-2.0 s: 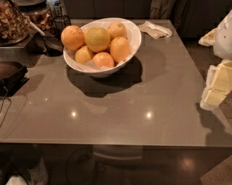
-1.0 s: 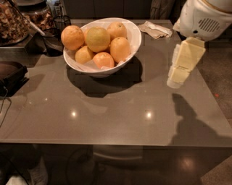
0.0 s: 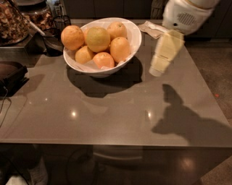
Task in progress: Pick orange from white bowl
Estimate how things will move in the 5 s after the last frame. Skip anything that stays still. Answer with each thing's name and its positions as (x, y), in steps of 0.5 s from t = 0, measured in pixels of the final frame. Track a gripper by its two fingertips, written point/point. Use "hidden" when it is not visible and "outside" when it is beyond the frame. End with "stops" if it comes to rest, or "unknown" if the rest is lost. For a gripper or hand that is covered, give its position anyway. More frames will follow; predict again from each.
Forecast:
robot gripper: (155, 74)/(158, 53) (143, 65)/(146, 46) (133, 58)/(136, 40) (124, 53)/(128, 36) (116, 49)/(120, 33) (109, 45)/(112, 30) (103, 42)/(106, 27) (101, 42)/(104, 27) (99, 42)/(102, 29) (97, 43)/(101, 30) (97, 44)/(101, 30)

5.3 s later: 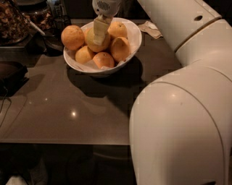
greenish orange: (98, 39) (98, 39) (98, 39) (98, 39) (98, 39) (97, 38) (98, 30) (95, 28) (94, 29) (93, 31) (92, 33)
robot gripper: (97, 44)/(100, 31) (95, 46)/(99, 33) (93, 50)/(98, 35) (93, 50)/(98, 35) (93, 50)/(98, 35) (92, 47)/(97, 34) (93, 41)/(98, 26) (91, 40)/(95, 25) (90, 42)/(95, 25) (89, 45)/(94, 27) (88, 47)/(93, 29)

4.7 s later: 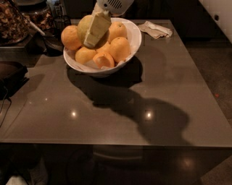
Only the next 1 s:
greenish orange: (93, 32) (92, 34) (91, 37)
robot gripper: (88, 46)/(93, 28) (87, 49)/(92, 30) (84, 53)/(89, 33)

